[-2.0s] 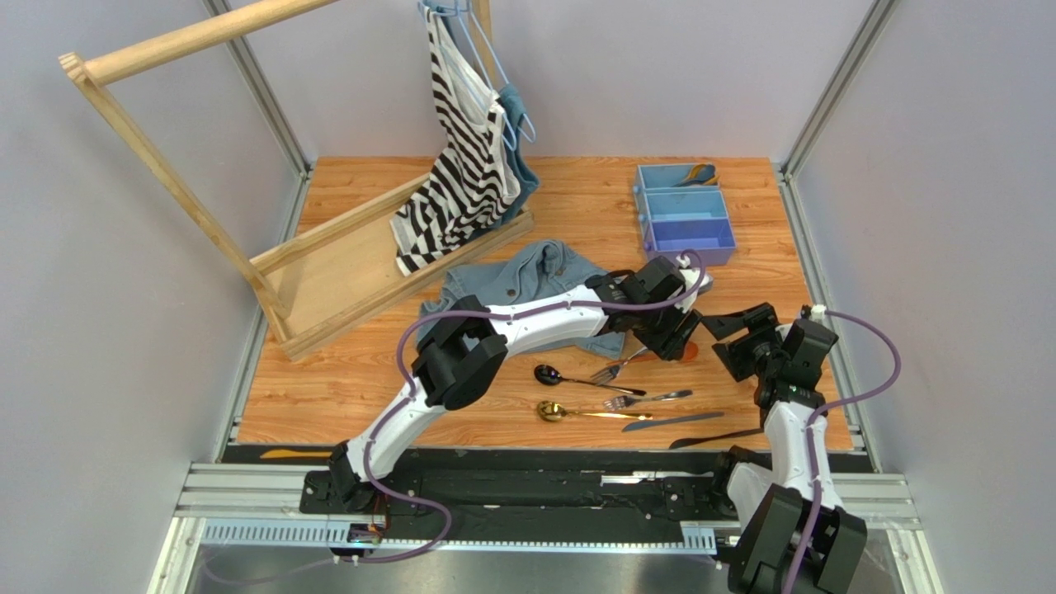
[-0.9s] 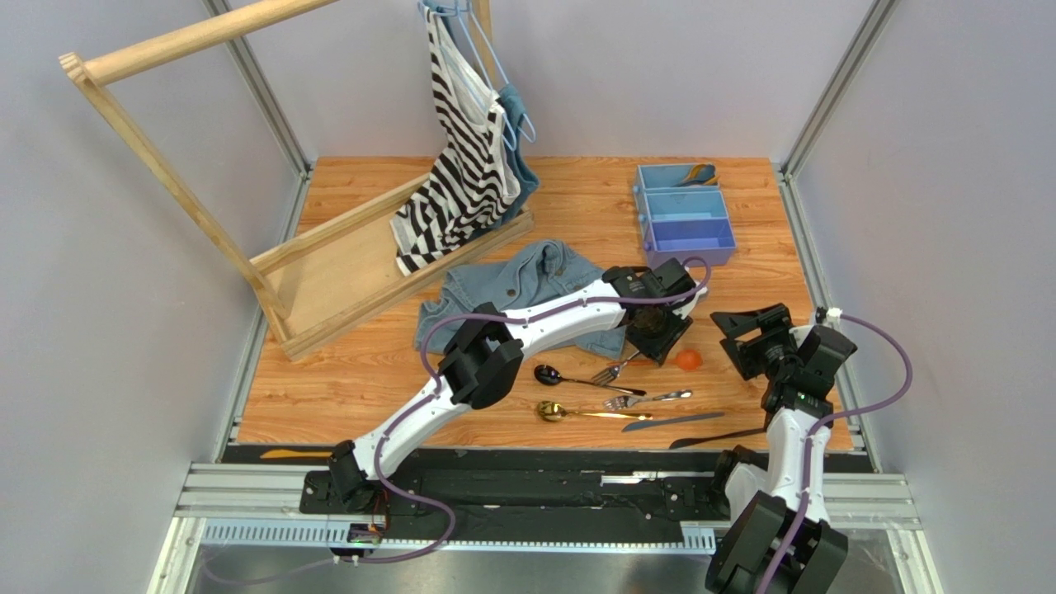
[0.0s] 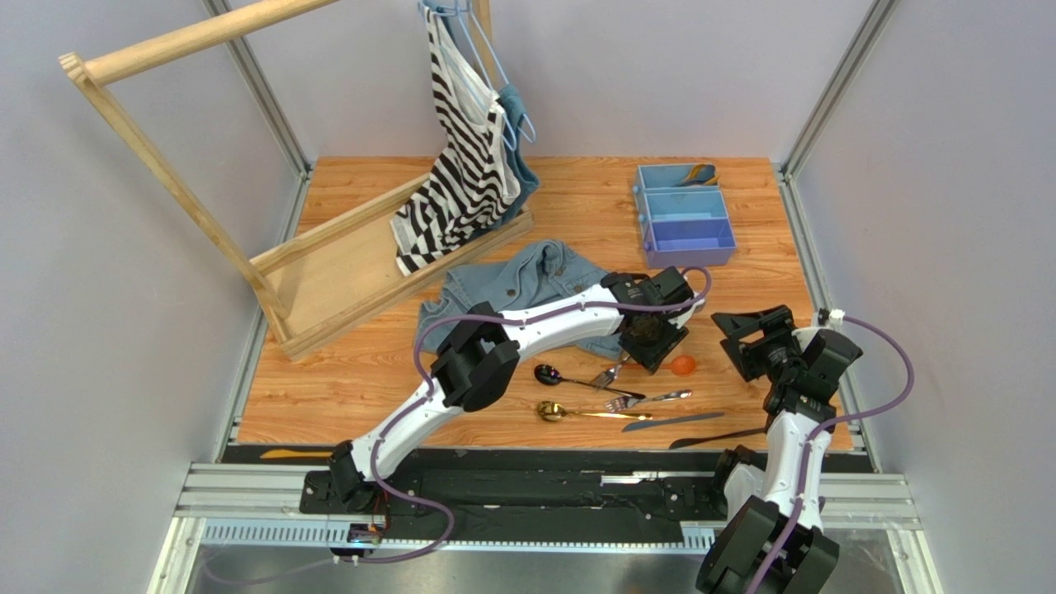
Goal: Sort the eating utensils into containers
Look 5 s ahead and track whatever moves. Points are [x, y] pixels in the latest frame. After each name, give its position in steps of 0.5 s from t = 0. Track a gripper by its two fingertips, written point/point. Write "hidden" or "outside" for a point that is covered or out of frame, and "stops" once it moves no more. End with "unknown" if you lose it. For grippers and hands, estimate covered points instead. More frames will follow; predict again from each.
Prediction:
orange spoon: [657, 360] [655, 355] [653, 358] [654, 360] [656, 363] [660, 366] [646, 341] [602, 316] [562, 328] [562, 352] [567, 356]
robot's left gripper: [641, 362]/[654, 373] [644, 366]/[645, 366] [644, 368]/[645, 368] [642, 364]/[648, 371] [646, 364]/[654, 373] [655, 378]/[655, 378] [657, 333]/[657, 333] [596, 317]/[596, 317] [556, 335]/[556, 335] [561, 352]/[561, 352] [569, 354]/[569, 354]
robot's right gripper: [715, 314]/[723, 338] [713, 314]/[721, 338] [714, 314]/[721, 338] [713, 313]/[720, 336] [718, 314]/[724, 338] [721, 313]/[728, 337] [722, 306]/[730, 327] [707, 301]/[716, 319] [639, 308]/[653, 320] [589, 317]/[606, 323] [596, 315]/[600, 317]

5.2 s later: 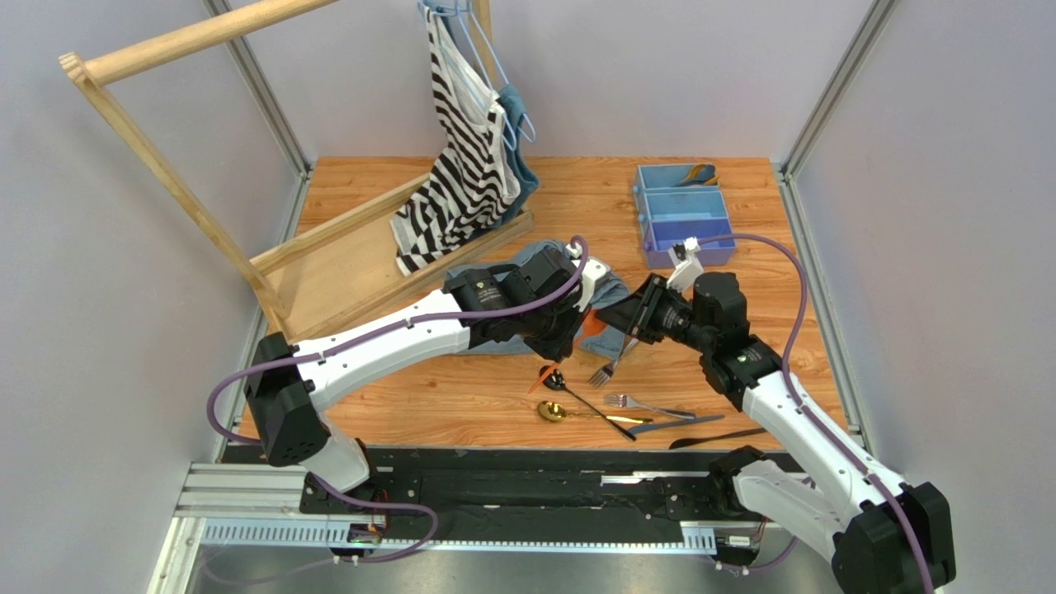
orange spoon: [568, 353] [571, 345] [580, 340] [590, 332] [603, 300] [626, 240] [647, 210] [662, 143] [677, 134] [683, 140] [694, 151]
robot's left gripper: [569, 352]/[569, 352] [557, 339]/[578, 355] [536, 312]/[569, 333] [478, 303]/[512, 316] [452, 326]/[482, 332] [445, 327]/[474, 335] [442, 325]/[472, 334] [437, 323]/[467, 331] [426, 320]/[461, 330] stops
robot's right gripper: [597, 314]/[598, 315] [602, 316]/[602, 316] [611, 316]/[611, 316] [626, 314]/[626, 314] [644, 281]/[644, 281] [671, 219]/[671, 219] [693, 194]/[693, 194] [707, 125]/[707, 125] [722, 113]/[722, 113] [722, 120]/[722, 120] [734, 133]/[734, 133]

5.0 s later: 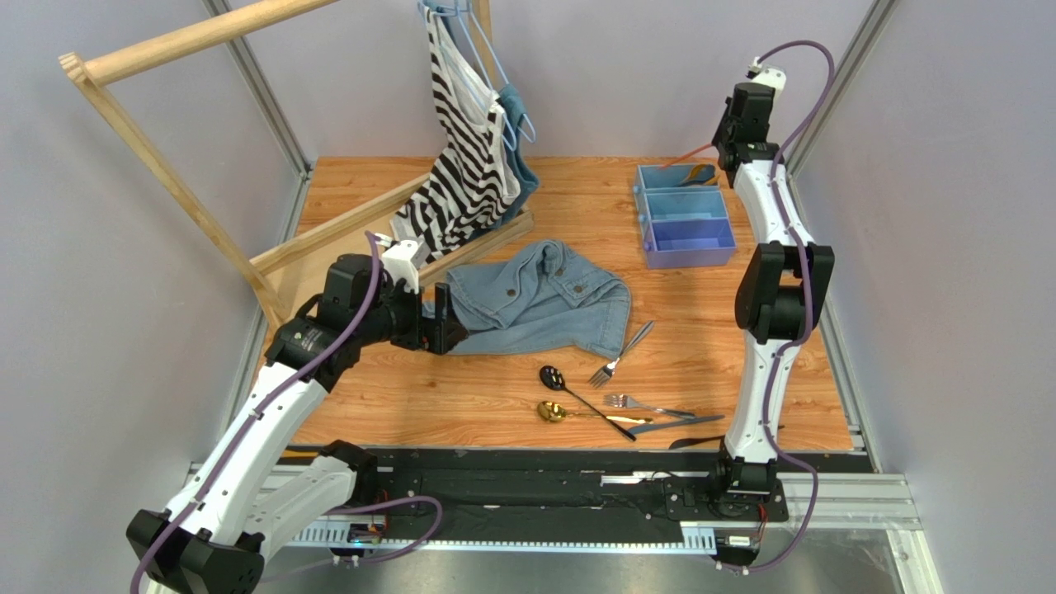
orange spoon: [695, 152] [693, 166] [695, 179] stops
robot's left gripper: [426, 323]/[466, 332] [427, 323]/[466, 332] [427, 323]/[466, 332] [427, 323]/[466, 332] [431, 326]/[471, 335] [450, 320]/[488, 335] [490, 341]/[527, 359] [544, 383]/[577, 398] [570, 395]/[595, 405] [571, 402]/[600, 410] [569, 389]/[603, 397]
robot's right gripper: [734, 134]/[734, 134] [725, 145]/[725, 145] [706, 170]/[716, 174] [697, 143]/[731, 157] [696, 124]/[730, 146] [684, 190]/[715, 213] [667, 253]/[697, 271] [666, 260]/[697, 276] stops

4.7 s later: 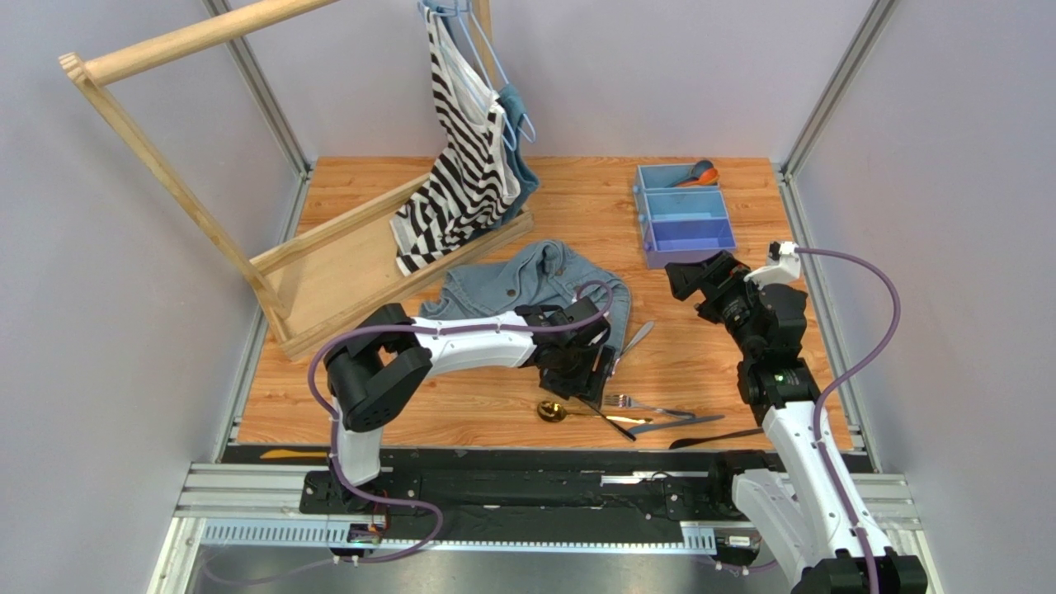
robot's left gripper: [569, 397]/[600, 406] [567, 383]/[602, 391] [566, 375]/[594, 383] [565, 373]/[587, 381] [567, 373]/[593, 384] [580, 383]/[598, 390] [589, 393]/[598, 397] [580, 396]/[588, 400] [573, 384]/[590, 391] [580, 389]/[597, 397] [573, 403]/[583, 408]

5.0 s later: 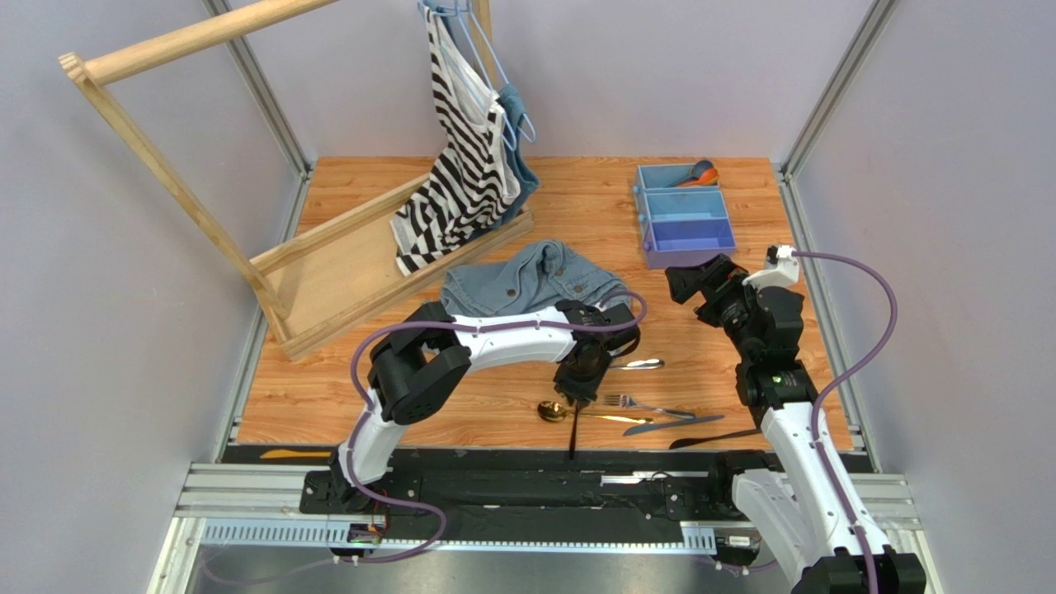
black spoon: [576, 409] [573, 404] [548, 364] [519, 353] [537, 348] [554, 338] [561, 336] [563, 333] [570, 329] [575, 324] [586, 296]
silver fork: [627, 366] [635, 378] [614, 367] [601, 400] stops
robot's left gripper: [573, 404]/[582, 408] [576, 401]/[576, 401] [551, 358]/[551, 358] [524, 345]/[524, 345] [547, 334]/[547, 334] [559, 337]/[559, 337] [565, 339]/[565, 339] [560, 335]/[565, 337] [531, 317]/[567, 327] [451, 313]/[487, 312] [437, 326]/[470, 325]
robot's right gripper: [669, 269]/[702, 287] [670, 269]/[703, 287] [670, 269]/[703, 287] [665, 269]/[697, 285] [623, 276]/[644, 284] [593, 287]/[608, 285] [576, 293]/[578, 293] [579, 291]/[579, 291] [588, 288]/[588, 288] [593, 289]/[593, 289] [596, 270]/[596, 270]

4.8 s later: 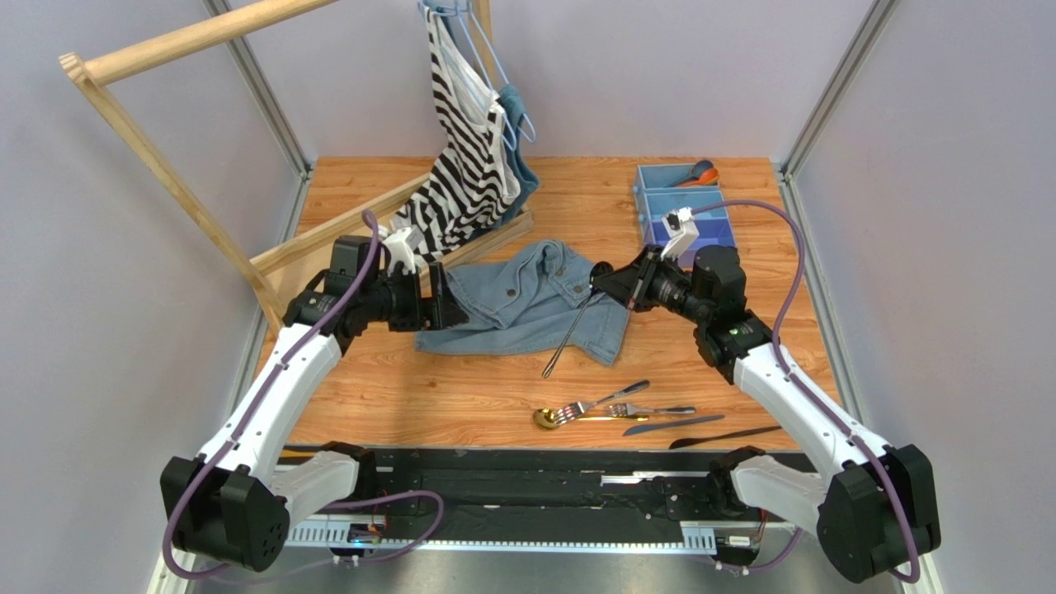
black spoon: [578, 317] [606, 252] [636, 187] [658, 162] [679, 138] [693, 142] [697, 154] [699, 165] stops
robot's left gripper: [434, 320]/[467, 318] [431, 331]/[465, 333] [434, 336]/[470, 342] stops
robot's right gripper: [595, 280]/[595, 280] [605, 228]/[605, 228] [667, 164]/[667, 164] [697, 123]/[697, 123] [712, 123]/[713, 123] [736, 117]/[736, 117] [723, 140]/[723, 140] [711, 162]/[712, 163] [697, 163]/[715, 174] [704, 135]/[727, 151] [709, 182]/[730, 205]

